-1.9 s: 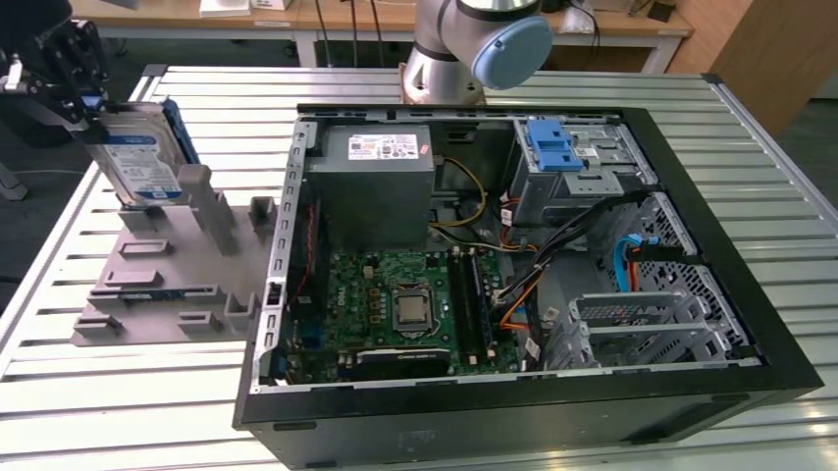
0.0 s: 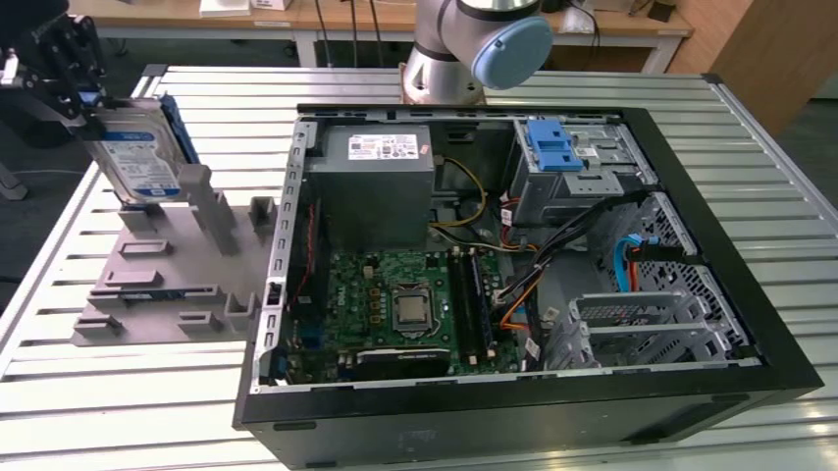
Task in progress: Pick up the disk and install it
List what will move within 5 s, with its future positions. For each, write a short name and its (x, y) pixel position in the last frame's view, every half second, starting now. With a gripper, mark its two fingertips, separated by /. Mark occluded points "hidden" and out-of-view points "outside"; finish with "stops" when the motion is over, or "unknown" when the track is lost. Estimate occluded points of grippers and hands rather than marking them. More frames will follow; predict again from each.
hard disk in blue caddy: (144, 153) (143, 152) (143, 151) (143, 150) (142, 149) (141, 149) (139, 146) (138, 144) (137, 142) stops
black robot gripper: (94, 136)/(102, 116) (93, 135)/(101, 115) (93, 134)/(101, 115) (93, 133)/(101, 114) (92, 132)/(100, 113) (91, 132)/(99, 112) (89, 128)/(97, 109) (87, 126)/(95, 106) (85, 124)/(93, 103) stops

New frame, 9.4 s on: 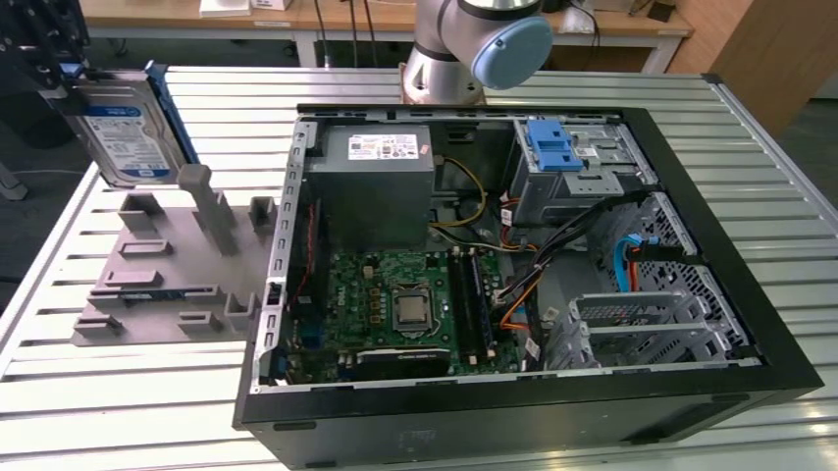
hard disk in blue caddy: (131, 131) (130, 130) (130, 129) (129, 128) (128, 126) (127, 123) (125, 121) (124, 120) (123, 118) stops
black robot gripper: (75, 111)/(85, 90) (74, 110)/(84, 89) (74, 109)/(83, 88) (73, 108)/(82, 87) (71, 106)/(82, 85) (69, 103)/(80, 81) (68, 102)/(78, 79) (67, 99)/(76, 77) (65, 97)/(75, 74) stops

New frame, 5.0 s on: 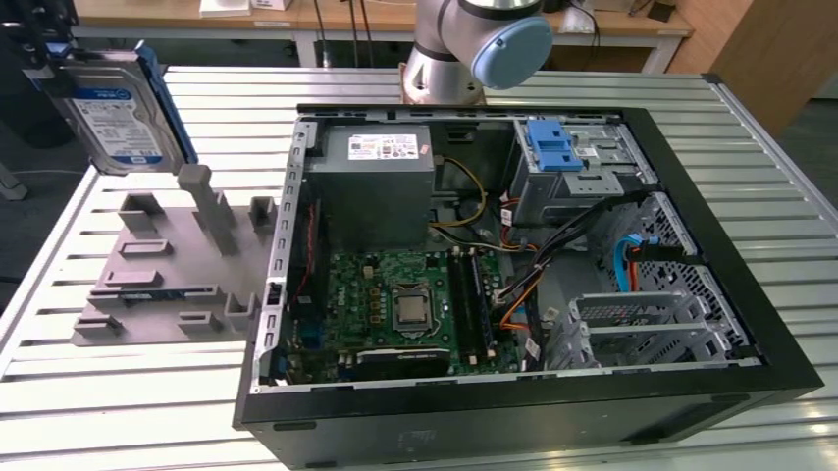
black robot gripper: (62, 93)/(72, 71) (61, 92)/(71, 69) (60, 91)/(71, 68) (59, 90)/(70, 67) (59, 89)/(69, 65) (58, 88)/(69, 64) (57, 87)/(69, 64) (56, 86)/(68, 63) (55, 85)/(67, 61) (54, 82)/(65, 58) (52, 80)/(63, 55)

